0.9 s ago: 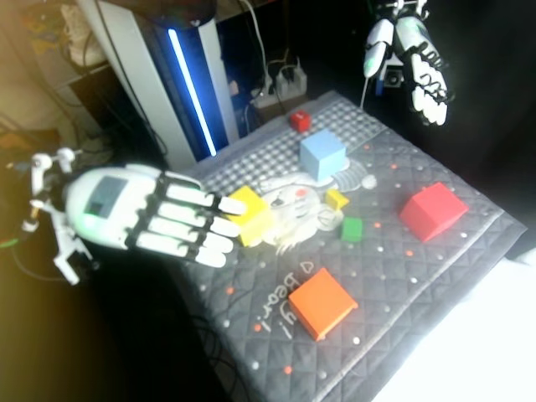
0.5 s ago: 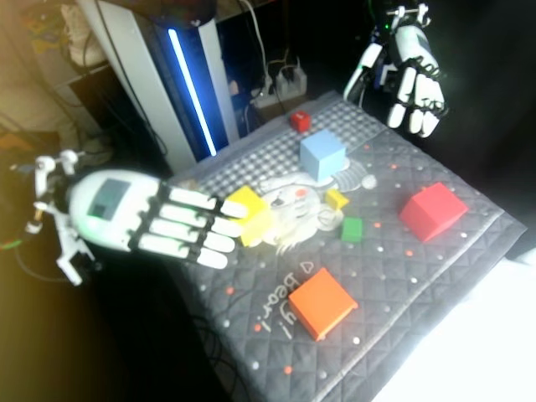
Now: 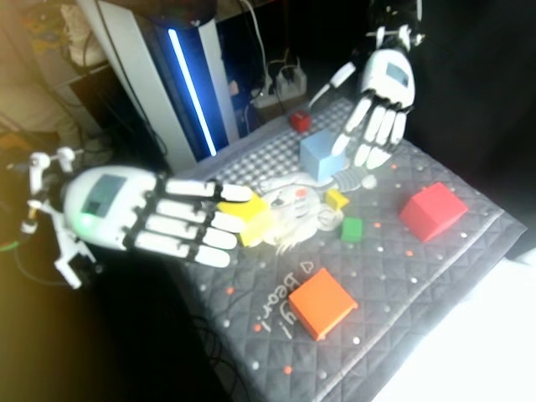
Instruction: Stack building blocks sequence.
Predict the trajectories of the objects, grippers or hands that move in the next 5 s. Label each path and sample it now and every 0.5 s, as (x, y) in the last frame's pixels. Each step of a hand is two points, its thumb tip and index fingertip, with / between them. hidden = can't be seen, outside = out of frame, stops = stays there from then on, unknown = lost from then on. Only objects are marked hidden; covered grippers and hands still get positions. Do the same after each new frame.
light blue cube: (322, 155) (322, 155) (324, 154) (382, 146) (440, 152) (449, 172) (453, 179) (450, 185) (447, 191) stops
right robot hand: (310, 106)/(334, 154) (296, 129)/(311, 182) (306, 134)/(313, 178) (359, 131)/(388, 168) (410, 144)/(460, 178) (417, 164)/(470, 202) (422, 170)/(477, 209) (419, 174)/(481, 217) (417, 177)/(486, 224) (410, 173)/(490, 221) (385, 141)/(492, 173)

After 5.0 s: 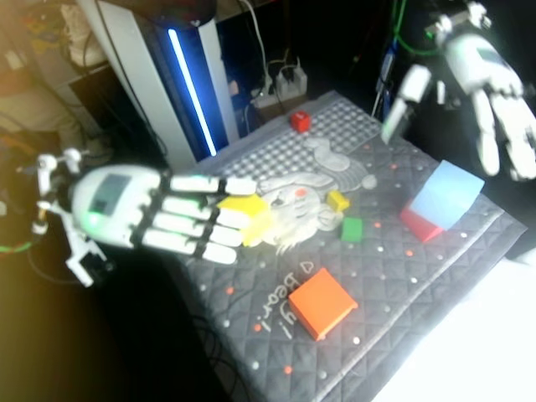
large yellow cube: (247, 215) (247, 215) (247, 215) (251, 214) (264, 216) (290, 244) (317, 272) (328, 283) (330, 286) (332, 290) (333, 291)
left robot hand: (200, 197)/(256, 186) (217, 193)/(277, 173) (233, 194)/(295, 175) (233, 204)/(288, 210) (245, 206)/(291, 215) (270, 230)/(324, 253) (295, 255)/(356, 292) (305, 265)/(370, 307) (307, 266)/(374, 306) (303, 265)/(393, 299) (294, 254)/(404, 268)
right robot hand: (385, 141)/(492, 173) (347, 113)/(426, 134) (327, 99)/(392, 113) (328, 102)/(392, 115) (328, 103)/(392, 119) (328, 106)/(390, 123) (328, 108)/(388, 127) stops

